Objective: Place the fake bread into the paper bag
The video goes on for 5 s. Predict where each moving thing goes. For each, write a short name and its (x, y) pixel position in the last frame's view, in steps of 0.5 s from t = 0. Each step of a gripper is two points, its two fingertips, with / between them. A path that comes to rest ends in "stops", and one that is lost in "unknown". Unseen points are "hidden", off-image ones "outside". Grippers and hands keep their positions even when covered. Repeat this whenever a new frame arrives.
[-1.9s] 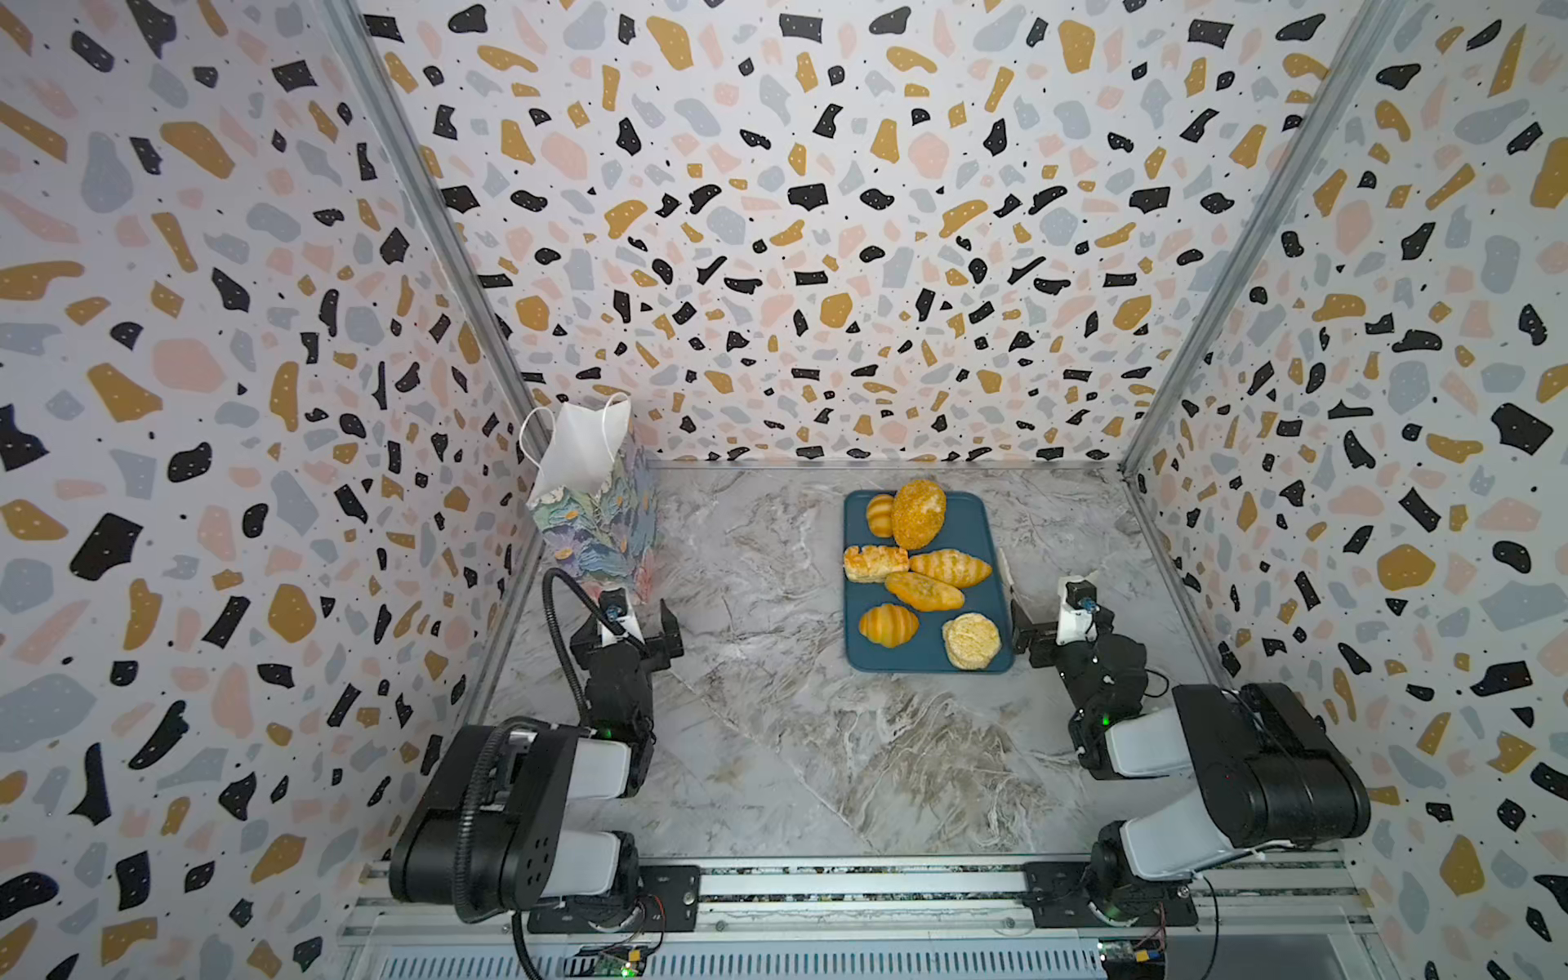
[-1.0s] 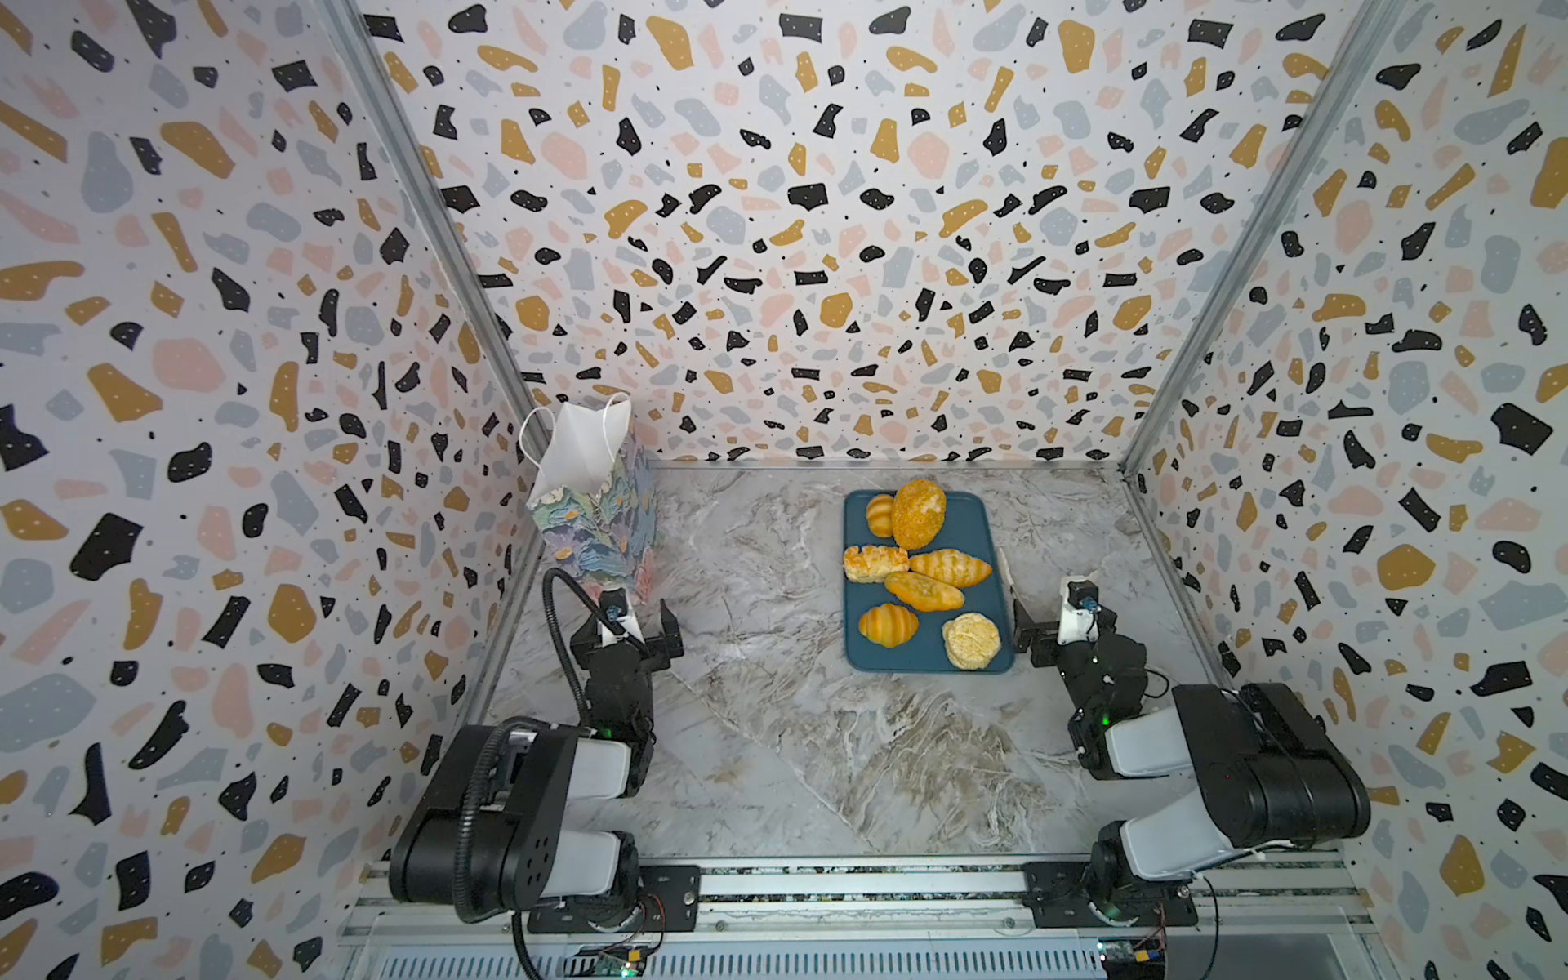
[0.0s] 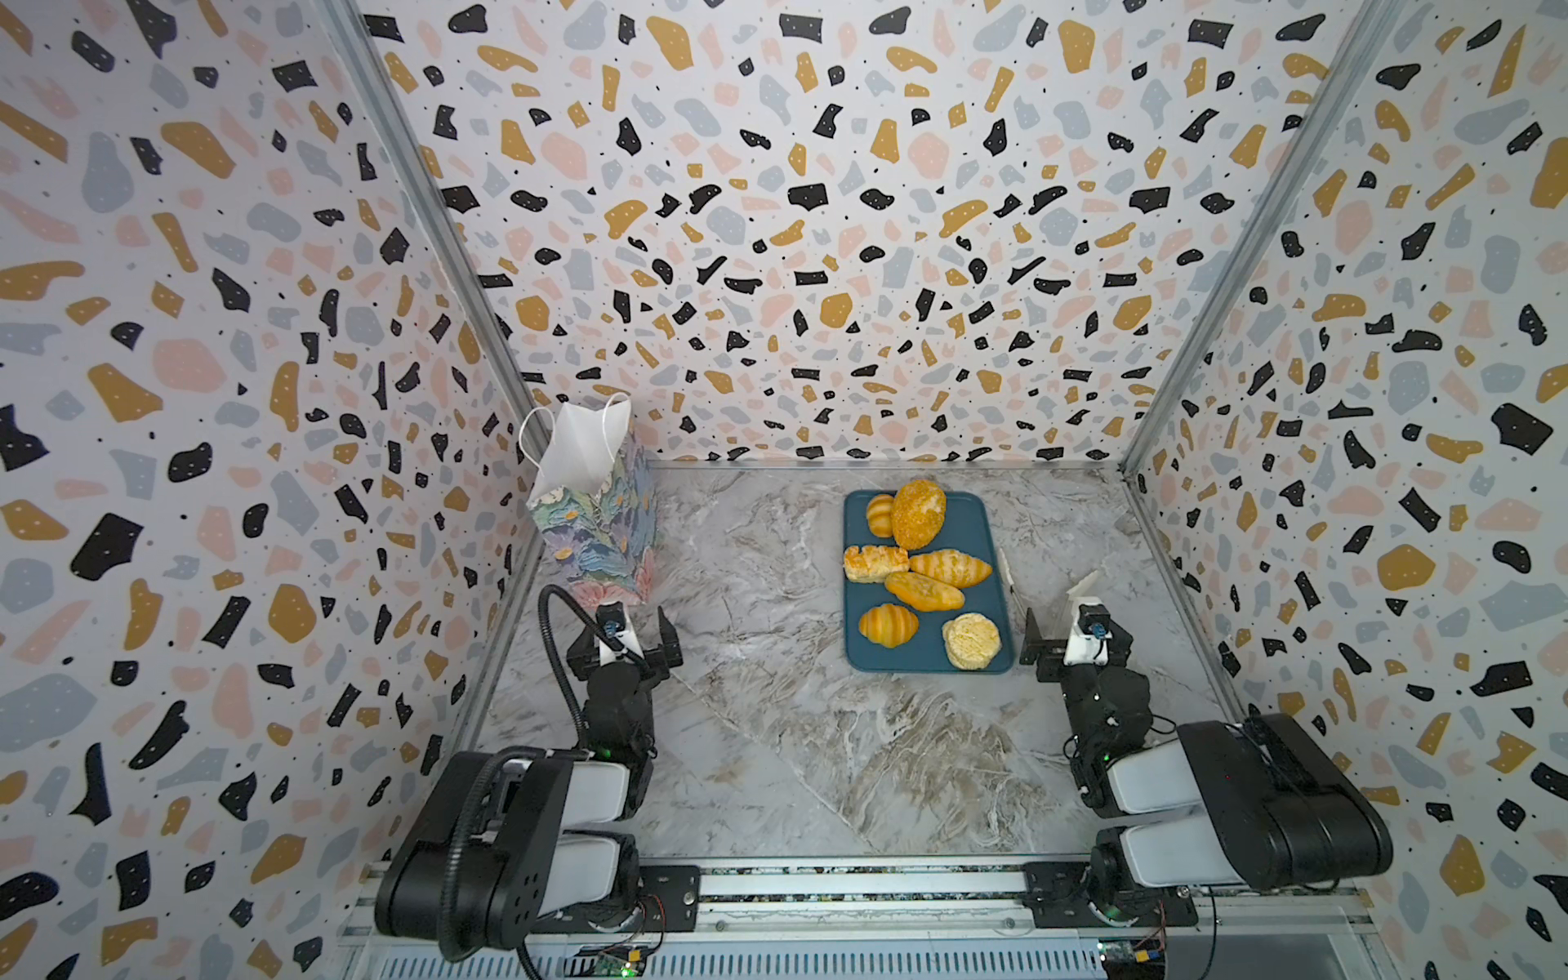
left gripper: (593, 612)/(662, 608) (581, 608)/(644, 600) (574, 583)/(639, 575) (568, 559)/(634, 549) (579, 499)/(639, 492) (597, 436)/(652, 431) (609, 428)/(662, 425) (618, 448)/(670, 447) (624, 459)/(666, 459) (634, 462)/(654, 462) (639, 463)/(649, 463)

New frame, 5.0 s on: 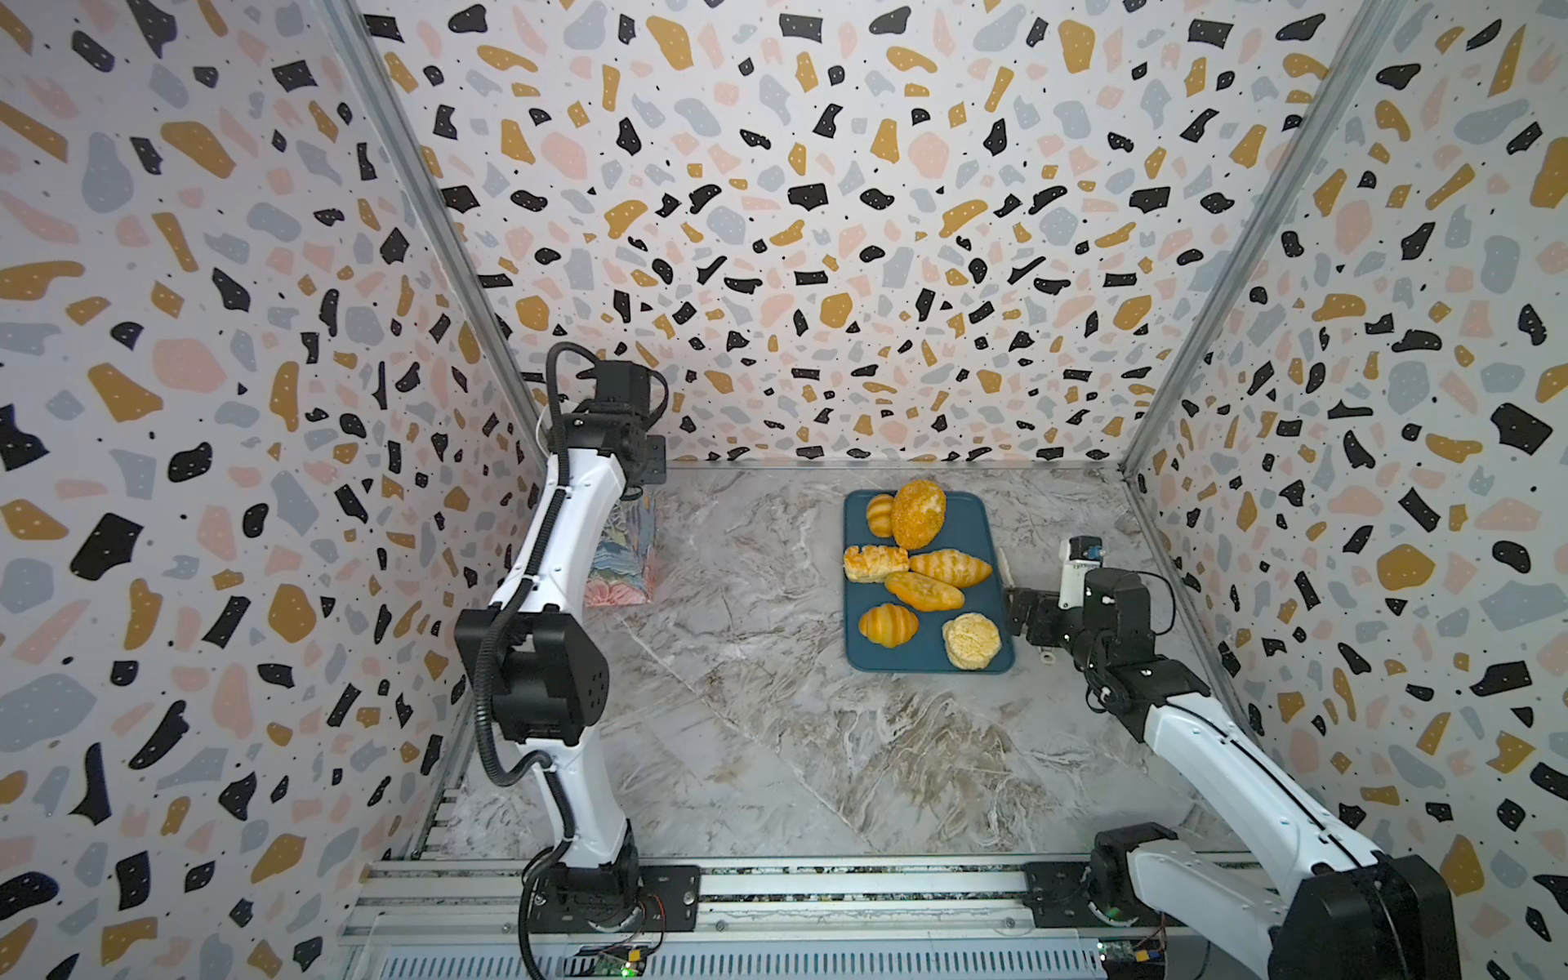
patterned paper bag: (603, 502) (605, 507) (630, 524) (675, 535) (721, 547) (746, 553) (758, 556) stops
left gripper: (639, 463)/(649, 463) (642, 468)/(652, 468) (654, 475)/(664, 475) (698, 490)/(707, 490) (741, 504)/(751, 504) (767, 511)/(777, 511) (766, 496)/(805, 494) (746, 470)/(792, 466) (723, 442)/(768, 436) (725, 468)/(762, 461) (721, 476)/(737, 473)

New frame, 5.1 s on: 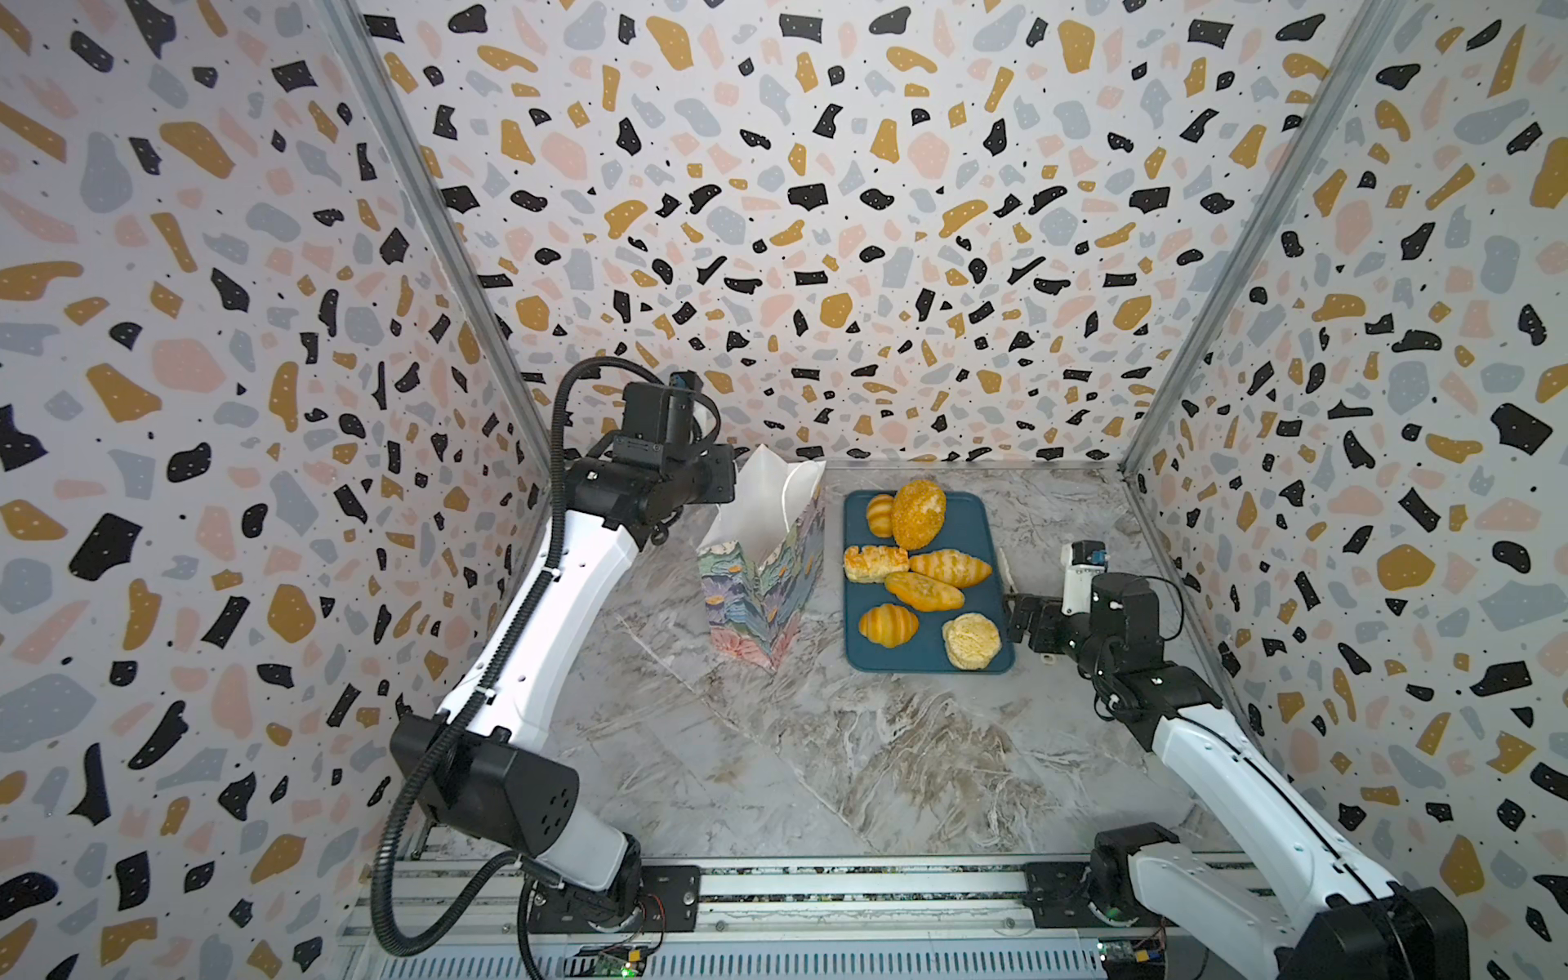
left gripper: (720, 478)/(733, 475) (725, 485)/(735, 482) (718, 487)/(728, 485) (733, 494)/(739, 490) (733, 511)/(737, 506) (716, 526)/(721, 521) stops

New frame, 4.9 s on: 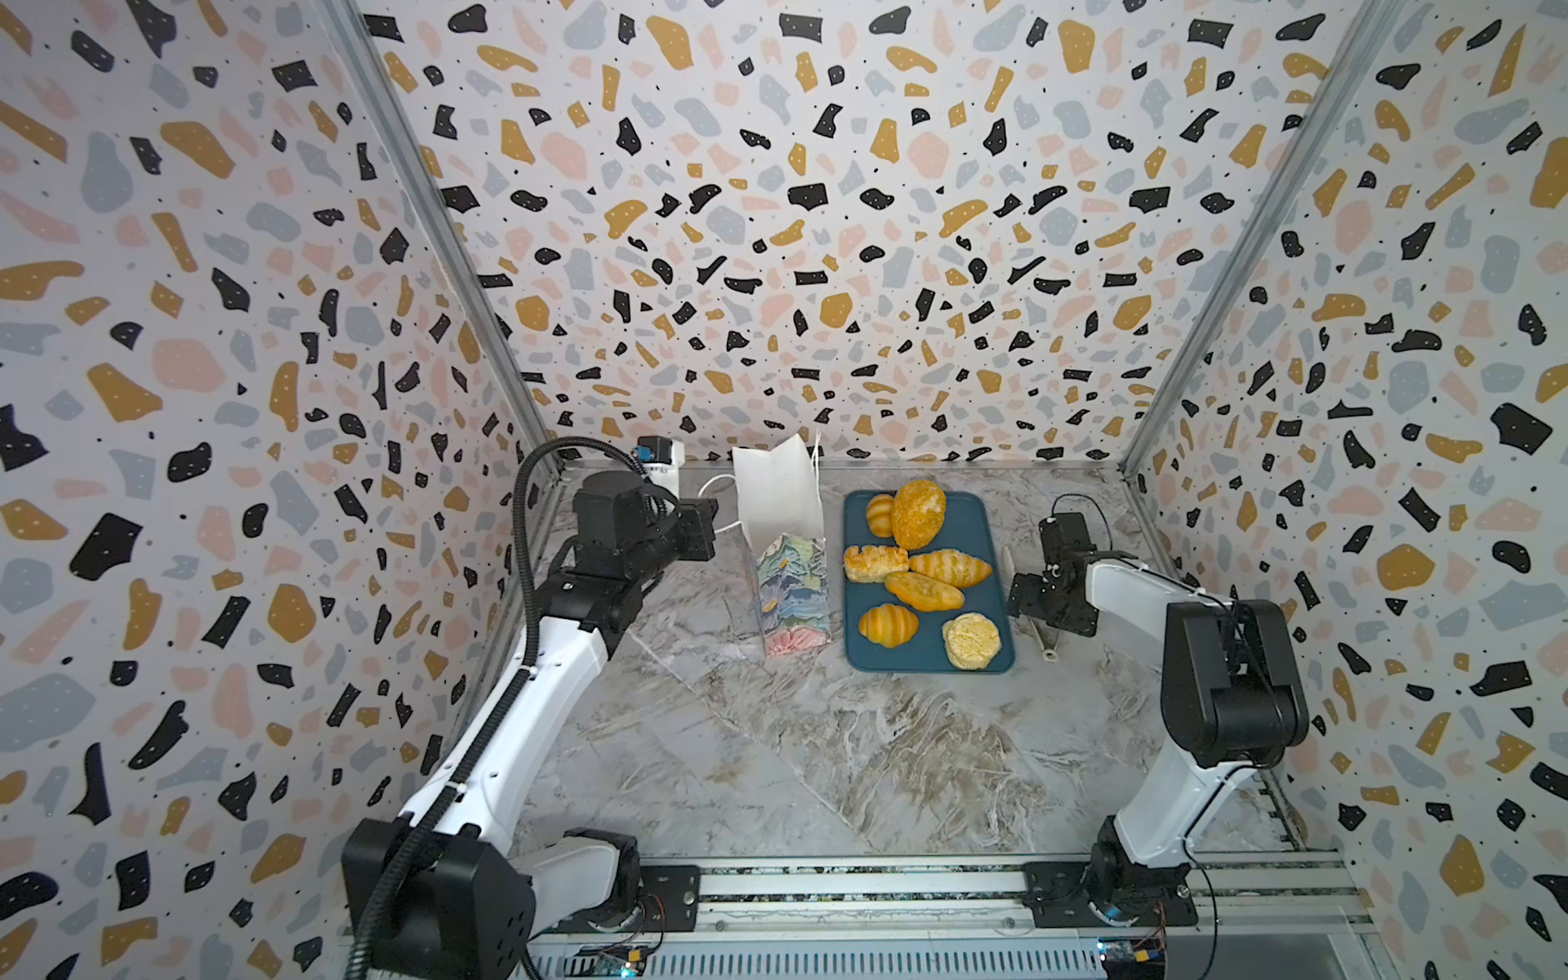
white-tipped tongs: (1046, 600) (1046, 599) (1046, 598) (1046, 597) (1048, 592) (1057, 581) (1043, 576) (1004, 584) (985, 600) (1007, 635) (1002, 661)
right gripper: (1009, 610)/(1068, 610) (1011, 613)/(1067, 613) (1012, 616)/(1065, 616) (1016, 619)/(1062, 617) (1027, 615)/(1061, 612) (1037, 605)/(1071, 602) (1031, 605)/(1065, 600) (1000, 609)/(1032, 600) (990, 627)/(1019, 615) (1002, 657)/(1031, 642) (995, 681)/(1027, 666)

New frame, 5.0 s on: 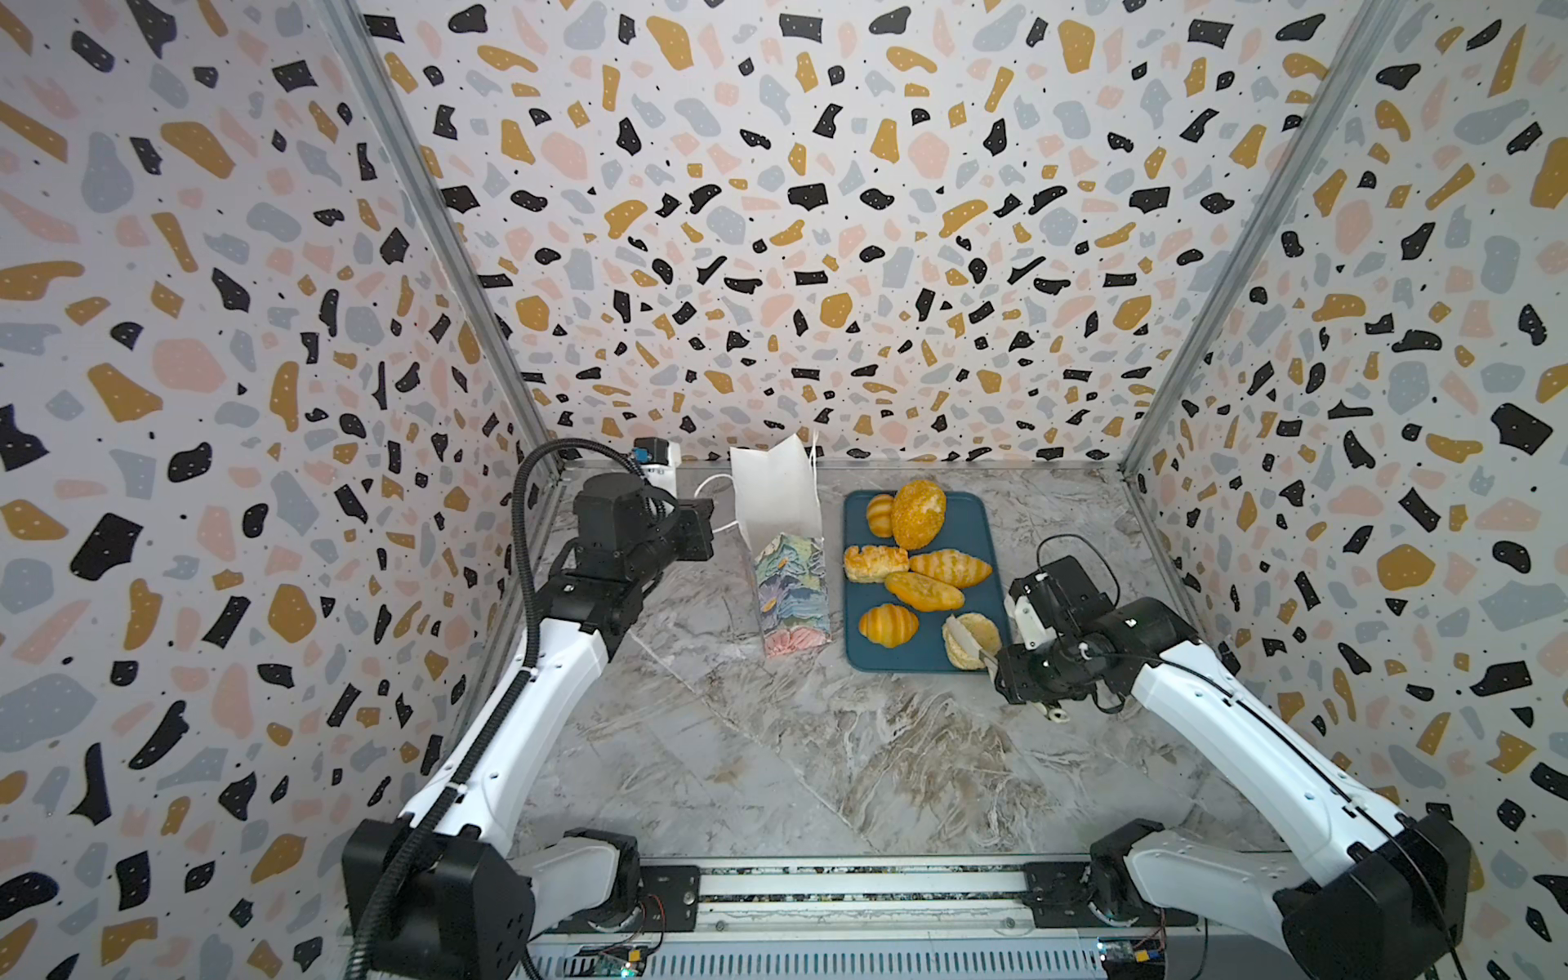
white-tipped tongs: (1002, 661) (996, 669) (997, 669) (999, 667) (998, 666) (998, 657) (998, 643) (990, 624) (980, 599) (976, 562) (971, 540)
round pale bread: (970, 639) (970, 639) (970, 639) (972, 639) (975, 637) (974, 622) (971, 603) (963, 578) (953, 544) (947, 493) (938, 459)
right gripper: (995, 681)/(1027, 666) (990, 688)/(1022, 674) (990, 686)/(1022, 674) (992, 684)/(1020, 674) (992, 682)/(1017, 672) (992, 674)/(1017, 664) (991, 663)/(1015, 653) (982, 644)/(1007, 634) (973, 621)/(999, 611) (966, 588)/(997, 580) (959, 569)/(993, 562)

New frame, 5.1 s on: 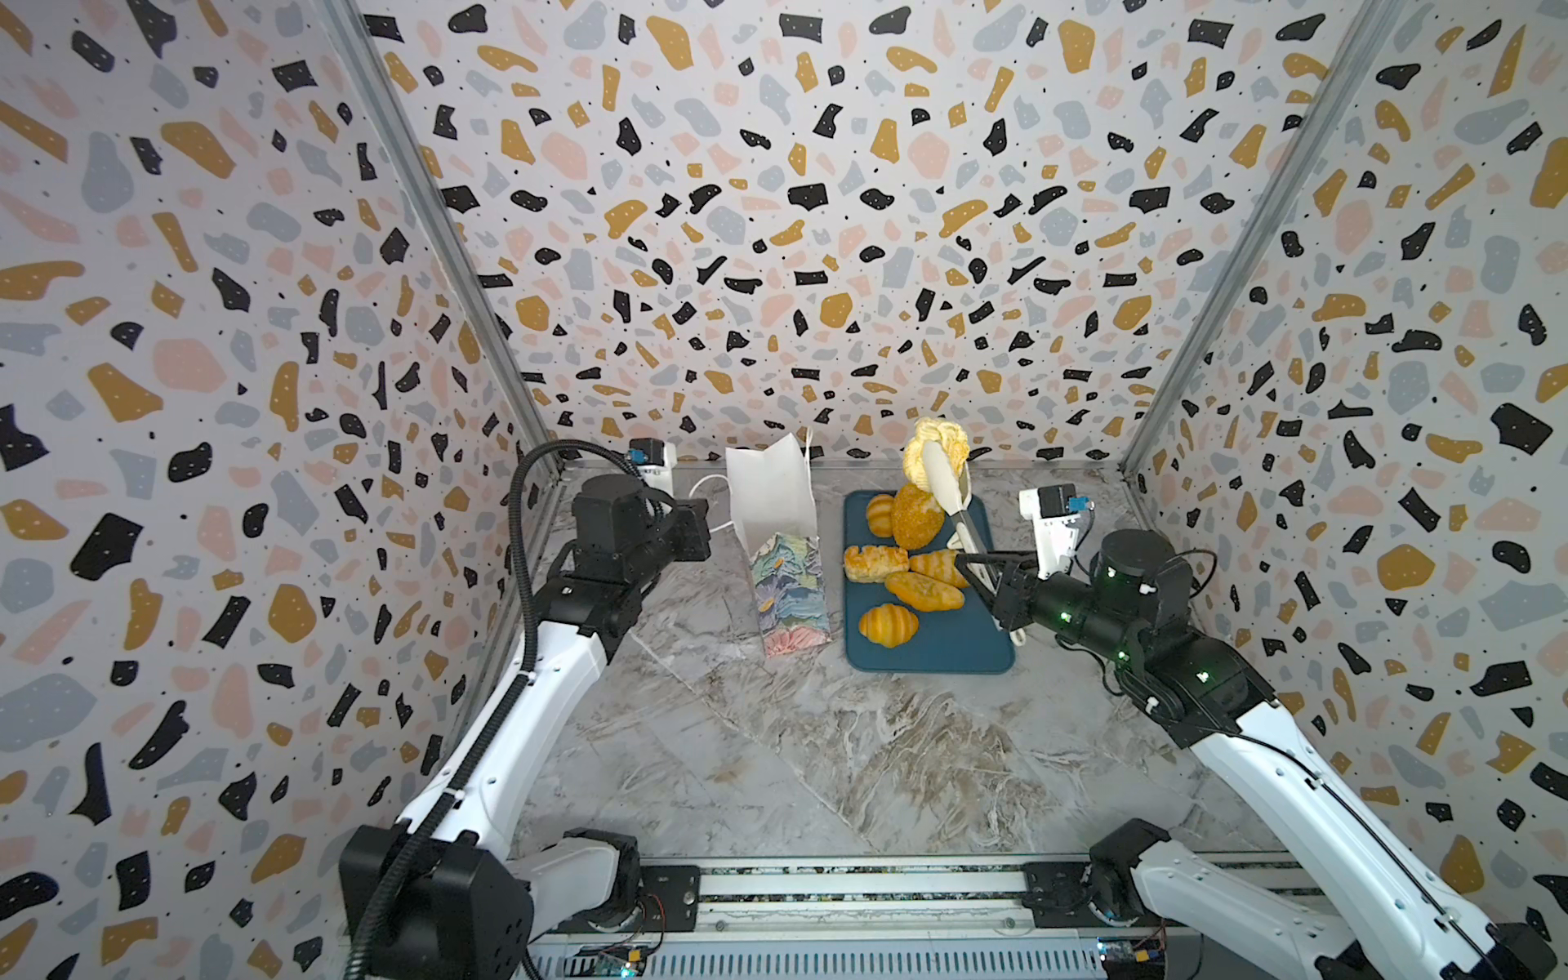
white-tipped tongs: (970, 537) (953, 529) (889, 507) (845, 490) (802, 502) (793, 520) (805, 528) (816, 537) (843, 526) (865, 519) (889, 517)
round pale bread: (936, 453) (911, 446) (845, 424) (799, 409) (754, 432) (742, 456) hidden hidden hidden hidden hidden
right gripper: (958, 566)/(992, 559) (941, 559)/(975, 551) (887, 539)/(919, 529) (845, 517)/(876, 507) (802, 532)/(832, 519) (792, 550)/(823, 537) (800, 558)/(834, 544) (808, 566)/(845, 551) (833, 557)/(874, 544) (850, 554)/(897, 541) (877, 551)/(921, 539)

